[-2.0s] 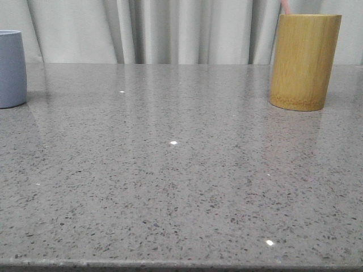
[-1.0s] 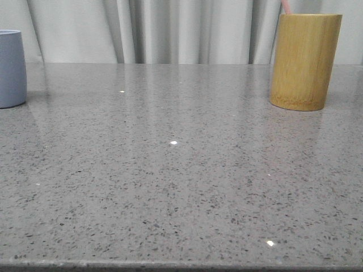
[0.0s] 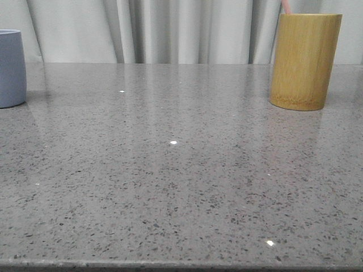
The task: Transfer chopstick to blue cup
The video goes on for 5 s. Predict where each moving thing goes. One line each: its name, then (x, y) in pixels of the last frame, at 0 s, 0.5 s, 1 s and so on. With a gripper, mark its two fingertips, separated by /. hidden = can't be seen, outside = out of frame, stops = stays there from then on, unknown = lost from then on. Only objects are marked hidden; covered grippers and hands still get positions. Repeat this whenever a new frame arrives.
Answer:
blue cup: (2, 69) (2, 69) (2, 69) (2, 69) (2, 69) (2, 69) (2, 69) (4, 69) (16, 55) (74, 34) (133, 50)
black gripper: outside outside outside outside outside outside (7, 35)/(44, 32) (18, 44)/(34, 44) (23, 31)/(32, 31) (79, 5)/(86, 5) (142, 24)/(150, 24)

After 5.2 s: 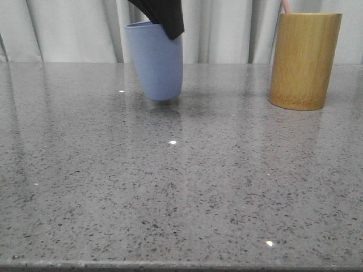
blue cup: (157, 60) (158, 67) (160, 68) (163, 69) stops
black gripper: (168, 37)/(176, 37) (170, 44)/(178, 44) (170, 45)/(180, 46) (169, 47)/(187, 48) (161, 43)/(192, 44) outside outside outside outside outside outside

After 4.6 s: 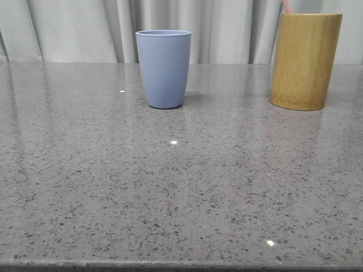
pink chopstick: (294, 33) (294, 33) (294, 33) (294, 32) (295, 8) hidden hidden (166, 4) (162, 16) (158, 28) (149, 32)

